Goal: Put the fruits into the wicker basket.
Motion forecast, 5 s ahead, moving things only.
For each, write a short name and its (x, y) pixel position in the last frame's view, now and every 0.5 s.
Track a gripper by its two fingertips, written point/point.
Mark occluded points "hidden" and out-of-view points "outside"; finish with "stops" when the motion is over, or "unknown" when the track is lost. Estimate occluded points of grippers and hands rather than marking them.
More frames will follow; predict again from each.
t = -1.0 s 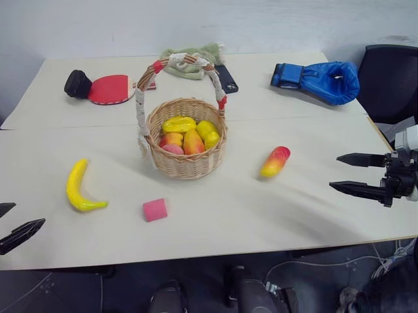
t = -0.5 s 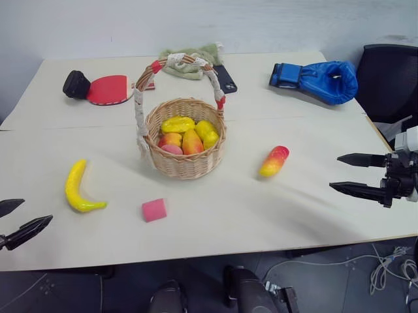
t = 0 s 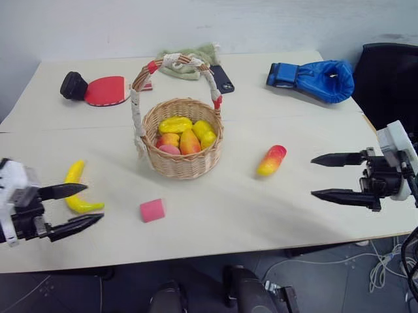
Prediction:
pink foam block: (152, 211) (155, 209) (158, 204) (115, 204) (20, 200) (22, 203) hidden hidden hidden hidden hidden
yellow banana: (76, 190) (78, 189) (88, 184) (80, 188) (85, 184) (83, 186) (86, 185) (91, 182) (134, 187) (167, 157) (186, 137)
red-yellow mango: (271, 160) (276, 162) (280, 163) (274, 161) (278, 162) stops
wicker basket: (180, 131) (185, 130) (192, 129) (184, 129) (190, 128) stops
left gripper: (88, 186)/(104, 215) (152, 192)/(155, 222) (158, 191)/(162, 214) (115, 199)/(122, 209) (30, 194)/(32, 195) (42, 179)/(46, 180) (93, 183)/(99, 185) (92, 182)/(95, 184) (133, 180)/(142, 190) (159, 148)/(170, 158) (170, 126)/(184, 135)
right gripper: (310, 161)/(310, 192) (285, 160)/(296, 209) (291, 156)/(297, 205) (284, 144)/(288, 191) (261, 124)/(262, 167) (259, 119)/(259, 160) (263, 119)/(261, 160) (270, 117)/(267, 160) (274, 126)/(271, 167) (282, 129)/(273, 167) (288, 134)/(273, 167)

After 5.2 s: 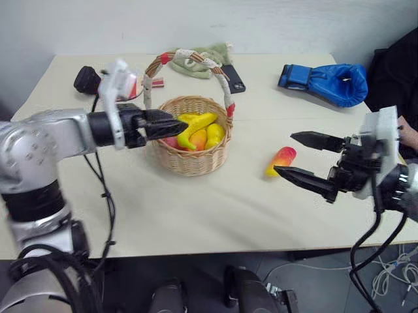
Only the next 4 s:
pink foam block: hidden hidden hidden hidden (14, 207) (16, 206) (19, 204) (21, 202) (24, 200)
yellow banana: (194, 128) (190, 127) (185, 127) (185, 127) (183, 128) (184, 128) (202, 122) (232, 111) (262, 101)
red-yellow mango: (280, 162) (280, 161) (276, 159) (240, 145) (178, 106) (194, 113) (221, 111) (255, 103) (290, 95)
wicker basket: (191, 127) (187, 126) (182, 126) (182, 126) (179, 126) (181, 126) (201, 119) (234, 107) (267, 95)
left gripper: (174, 117)/(189, 126) (189, 120)/(198, 149) (199, 121)/(204, 161) (169, 110)/(179, 146) (139, 103)/(152, 136) (147, 100)/(159, 133) (153, 97)/(164, 130) (158, 94)/(170, 127) (163, 91)/(175, 124)
right gripper: (290, 136)/(273, 168) (289, 142)/(270, 156) (279, 148)/(263, 152) (235, 136)/(222, 142) (169, 96)/(157, 105) (211, 110)/(193, 125) (245, 109)/(229, 123) (275, 97)/(264, 109) (304, 85)/(299, 94)

